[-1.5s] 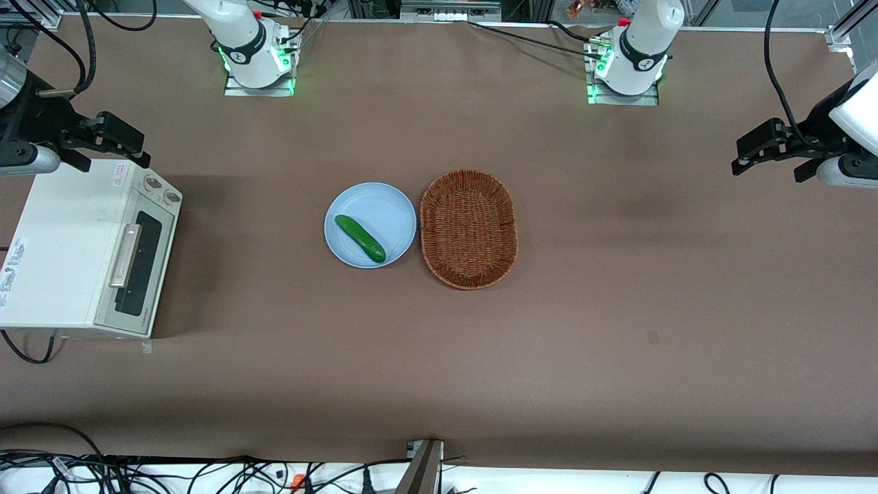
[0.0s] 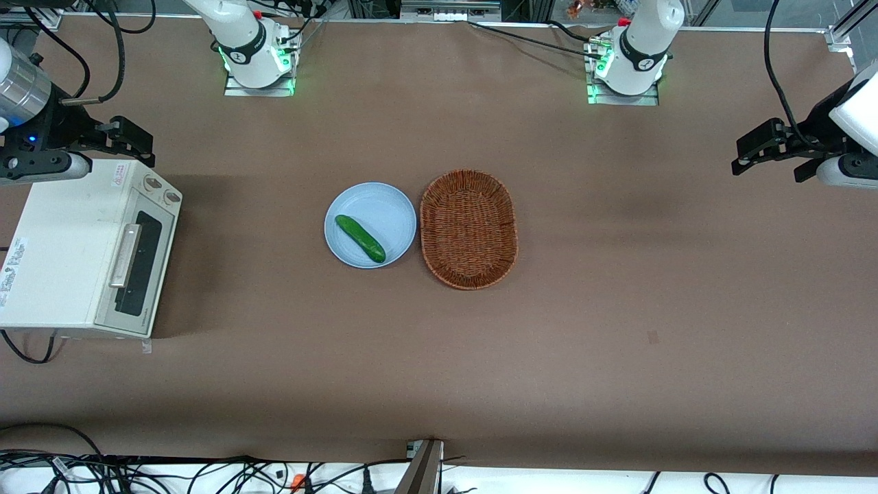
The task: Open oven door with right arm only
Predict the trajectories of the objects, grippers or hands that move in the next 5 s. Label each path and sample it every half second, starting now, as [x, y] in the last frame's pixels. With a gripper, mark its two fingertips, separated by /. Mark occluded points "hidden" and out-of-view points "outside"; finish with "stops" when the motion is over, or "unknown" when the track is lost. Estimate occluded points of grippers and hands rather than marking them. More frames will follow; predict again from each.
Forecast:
oven door with glass window: [136, 265] [136, 265] [136, 265] [136, 265] [136, 265] [136, 265] [139, 265] [169, 268] [189, 274] stops
left gripper: [151, 165]/[151, 156] [146, 182]/[146, 174] [140, 200]/[140, 192] [135, 250]/[138, 236] [132, 262]/[136, 246] [131, 261]/[134, 249] [137, 262]/[140, 251] [193, 273]/[196, 263] [231, 298]/[234, 290] [216, 275]/[218, 267] [170, 190]/[170, 182]

